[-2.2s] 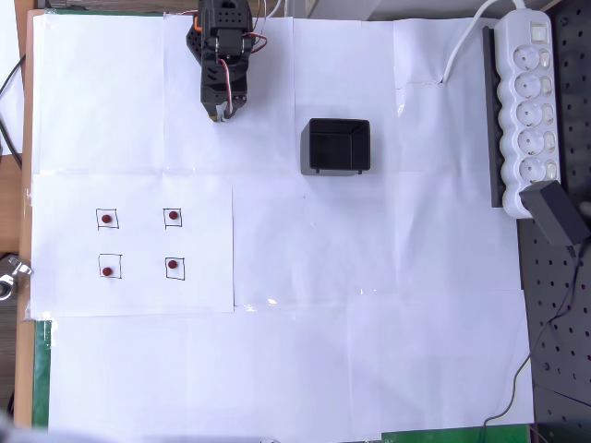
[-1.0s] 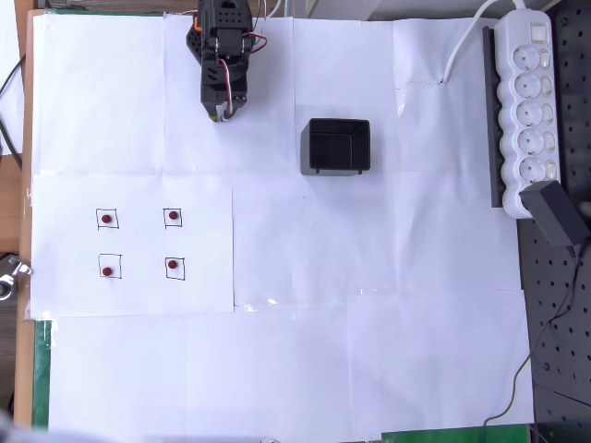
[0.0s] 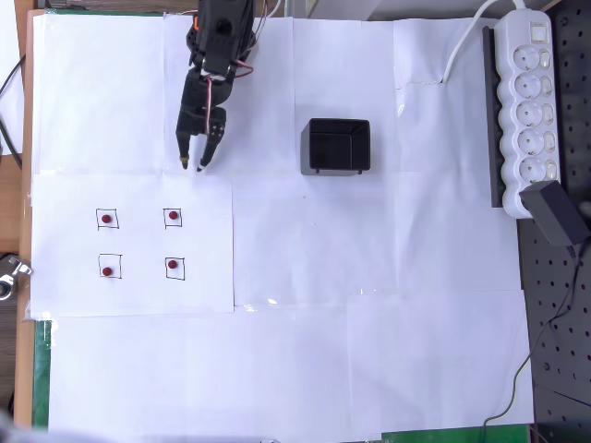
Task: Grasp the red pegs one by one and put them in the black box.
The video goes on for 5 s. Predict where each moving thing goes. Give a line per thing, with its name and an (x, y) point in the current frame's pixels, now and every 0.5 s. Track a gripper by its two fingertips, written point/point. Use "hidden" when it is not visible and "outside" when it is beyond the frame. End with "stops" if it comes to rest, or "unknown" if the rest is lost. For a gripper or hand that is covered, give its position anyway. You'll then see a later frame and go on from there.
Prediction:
red peg: (173, 215) (173, 215) (173, 215) (173, 215) (173, 215) (171, 214) (175, 207) hidden hidden (331, 152) hidden
black robot gripper: (186, 169)/(199, 171) (182, 182)/(198, 186) (175, 201)/(192, 207) (168, 212)/(186, 217) (164, 215)/(181, 219) (163, 215)/(176, 218) (170, 209)/(180, 211) (238, 172)/(249, 171) (300, 151)/(311, 148) (327, 152)/(343, 146) (321, 161)/(345, 150)

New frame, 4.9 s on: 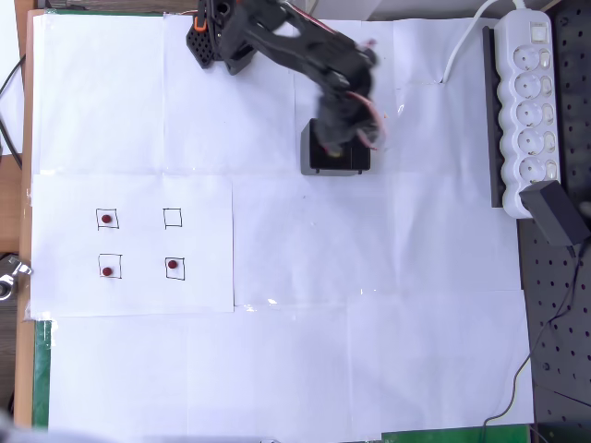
red peg: (173, 264) (173, 264) (173, 264) (173, 264) (173, 264) (173, 264) (172, 263) (171, 262) (189, 253) (276, 194) (327, 139)
black robot gripper: (333, 154)/(358, 142) (269, 187)/(294, 182) (205, 220)/(229, 222) (165, 243)/(189, 249) (164, 251)/(187, 256) (162, 259)/(185, 264) (163, 261)/(182, 266) (164, 263)/(180, 266) (183, 256)/(195, 257) (270, 194)/(282, 193) (321, 140)/(333, 137)

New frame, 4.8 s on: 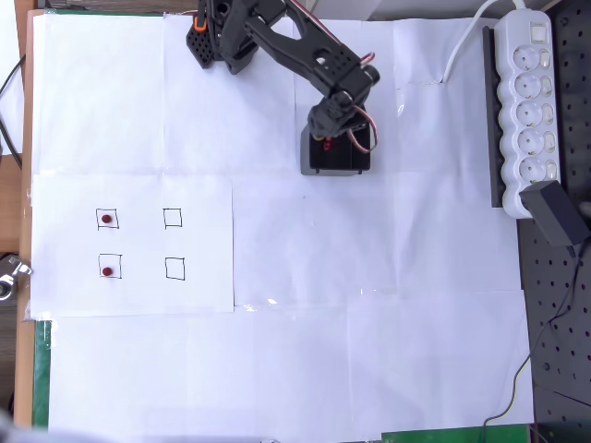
red peg: (106, 219) (106, 219) (106, 219) (106, 219) (106, 219) (106, 219) (106, 219) (106, 219) (105, 218) (104, 215) (142, 199)
black robot gripper: (319, 139)/(331, 137) (322, 142)/(336, 137) (249, 174)/(278, 174) (164, 188)/(196, 195) (120, 193)/(149, 205) (110, 200)/(136, 215) (103, 206)/(127, 224) (99, 212)/(122, 229) (96, 216)/(116, 230) (100, 215)/(109, 219) (136, 199)/(147, 201)

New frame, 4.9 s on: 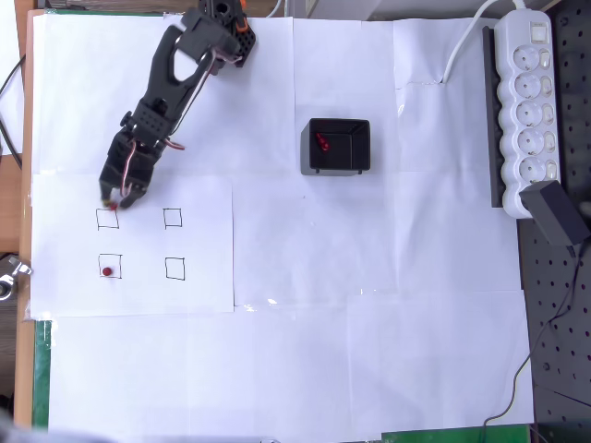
red peg: (112, 206) (262, 172) (282, 164) (303, 155) (315, 150) stops
black robot gripper: (106, 206)/(117, 209) (255, 170)/(268, 170) (289, 167)/(306, 162) (324, 164)/(345, 153) (287, 177)/(313, 168) (162, 213)/(191, 217) (125, 244)/(149, 254) (109, 260)/(132, 272) (101, 266)/(123, 278) (97, 269)/(118, 280) (97, 270)/(111, 277)

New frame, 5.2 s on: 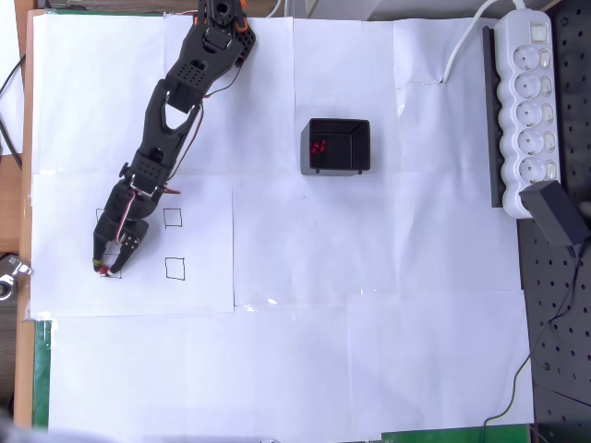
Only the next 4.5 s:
red peg: (102, 269) (191, 221) (280, 172) hidden hidden (319, 142) stops
black robot gripper: (97, 270)/(108, 274) (185, 222)/(196, 223) (273, 175)/(285, 171) (320, 145)/(334, 139) (313, 150)/(339, 143) (287, 151)/(315, 145) (241, 134)/(256, 131) (220, 125)/(230, 123) (218, 122)/(227, 120) (217, 121)/(226, 120)

